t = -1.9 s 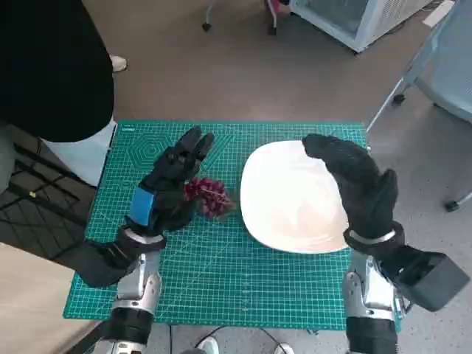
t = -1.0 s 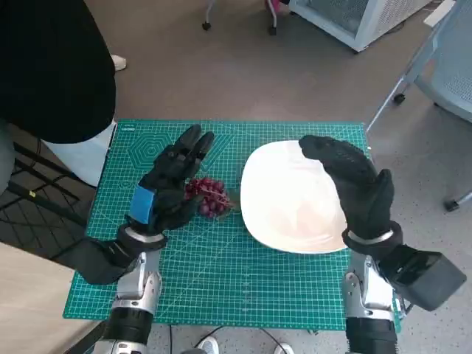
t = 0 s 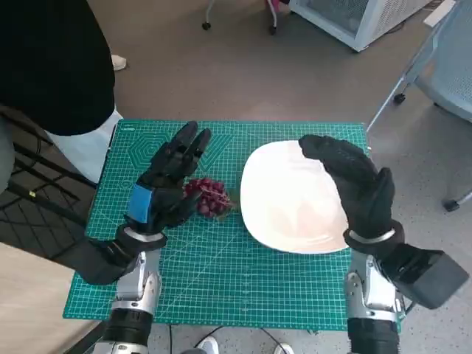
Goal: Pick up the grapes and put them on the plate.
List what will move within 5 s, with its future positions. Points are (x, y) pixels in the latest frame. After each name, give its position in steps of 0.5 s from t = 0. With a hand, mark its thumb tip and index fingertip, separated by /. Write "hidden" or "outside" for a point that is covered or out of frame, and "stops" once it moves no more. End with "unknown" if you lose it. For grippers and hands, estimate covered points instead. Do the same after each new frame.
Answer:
left black-gloved robot hand: (199, 192)/(208, 131) (209, 195)/(205, 128) (205, 210)/(210, 158) (201, 215)/(213, 167) (201, 213)/(212, 164) (201, 209)/(209, 163) (203, 208)/(210, 165) (206, 206)/(212, 165) (206, 203)/(214, 166) (206, 199)/(214, 168) (206, 197)/(216, 167)
right black-gloved robot hand: (386, 169)/(302, 140) (387, 169)/(303, 140) (396, 168)/(309, 138) (404, 169)/(316, 137) (407, 169)/(319, 137) stops
bystander's left hand: outside outside (9, 18)/(12, 44) (56, 33)/(66, 49) (113, 40)/(125, 49) (156, 35)/(163, 45) (176, 49)/(181, 60) (184, 57)/(188, 69) (187, 58)/(191, 70) stops

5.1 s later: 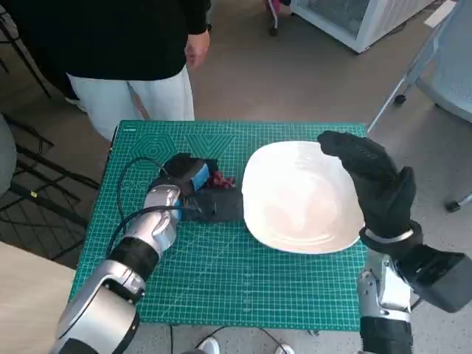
bunch of red grapes: (203, 191) (203, 191) (202, 190) (201, 185) (201, 158) (198, 154) (211, 158) (255, 174) (290, 175) (298, 177) (306, 179)
left black-gloved robot hand: (206, 196)/(216, 167) (206, 196)/(216, 167) (206, 195)/(216, 166) (205, 191)/(215, 162) (201, 169)/(211, 134) (194, 168)/(204, 126) (207, 173)/(219, 129) (249, 187)/(268, 138) (283, 185)/(307, 139) (293, 187)/(317, 143) (303, 189)/(327, 147)
right black-gloved robot hand: (408, 168)/(321, 136) (409, 167)/(321, 136) (410, 167)/(322, 135) (412, 165)/(323, 133) (417, 163)/(327, 131) (421, 165)/(331, 131) (425, 165)/(335, 131) (442, 170)/(348, 132) (453, 179)/(357, 136) (456, 182)/(361, 137) (458, 184)/(364, 138)
bystander's left hand: (187, 58)/(192, 70) (186, 58)/(191, 70) (185, 58)/(189, 70) (181, 56)/(186, 67) (179, 56)/(185, 67) (183, 57)/(188, 68) (183, 56)/(189, 68) (183, 58)/(189, 69) (181, 59)/(185, 71) (180, 61)/(184, 73) (179, 63)/(183, 75)

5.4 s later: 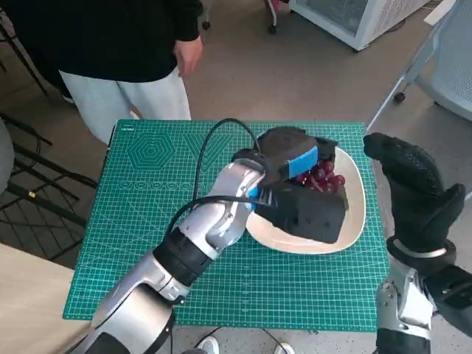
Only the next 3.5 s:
bunch of red grapes: (311, 181) (308, 192) (304, 204) (305, 209) stops
left black-gloved robot hand: (310, 190)/(334, 150) (307, 189)/(335, 137) (305, 188)/(337, 125) (276, 177)/(293, 112) (229, 159)/(218, 99) (212, 173)/(202, 112) (201, 180)/(190, 121) (198, 184)/(186, 126)
right black-gloved robot hand: (460, 186)/(367, 139) (459, 185)/(366, 139) (458, 185)/(365, 139) (451, 183)/(359, 139) (440, 181)/(350, 139) (433, 180)/(345, 138) (431, 178)/(342, 138) (428, 177)/(341, 138)

